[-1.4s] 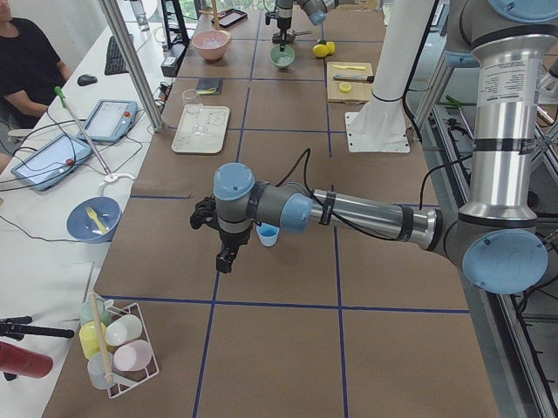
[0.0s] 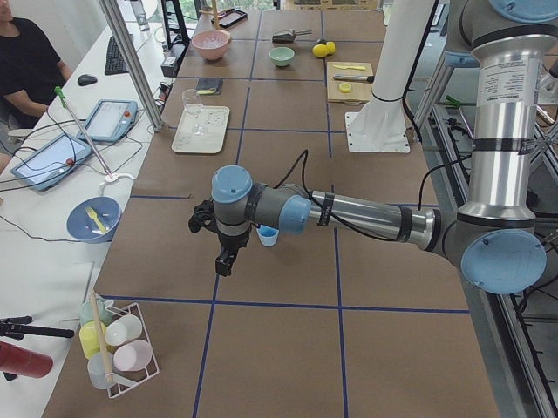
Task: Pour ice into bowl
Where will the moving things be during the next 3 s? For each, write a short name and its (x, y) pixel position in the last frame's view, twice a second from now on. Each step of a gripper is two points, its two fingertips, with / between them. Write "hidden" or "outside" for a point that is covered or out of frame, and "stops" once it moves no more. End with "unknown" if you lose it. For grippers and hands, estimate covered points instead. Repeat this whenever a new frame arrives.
robot's left gripper: (228, 273)/(242, 248) (230, 292)/(242, 263) (236, 308)/(245, 277) stops

